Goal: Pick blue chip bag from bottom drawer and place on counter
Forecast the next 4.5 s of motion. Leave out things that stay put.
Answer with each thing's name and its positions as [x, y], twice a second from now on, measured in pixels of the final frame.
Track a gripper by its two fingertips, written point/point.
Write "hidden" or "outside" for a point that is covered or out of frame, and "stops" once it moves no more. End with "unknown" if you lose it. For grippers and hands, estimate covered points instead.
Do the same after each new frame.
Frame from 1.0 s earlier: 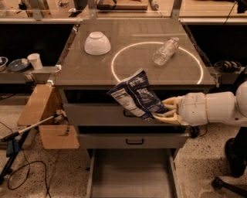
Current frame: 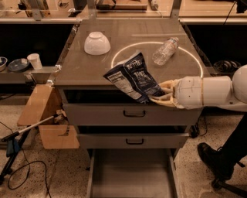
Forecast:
blue chip bag: [133, 79] [132, 67] [128, 60] [124, 58] [126, 58] [128, 59] [128, 59] [128, 59] [128, 59] [125, 64]
robot gripper: [152, 89]/[149, 98] [151, 76]/[148, 86] [147, 68]/[144, 79] [143, 65]/[140, 75] [141, 63]/[138, 73] [141, 62]/[138, 71] [141, 62]/[138, 71] [141, 62]/[138, 71] [142, 55]/[136, 72] [145, 44]/[140, 86]

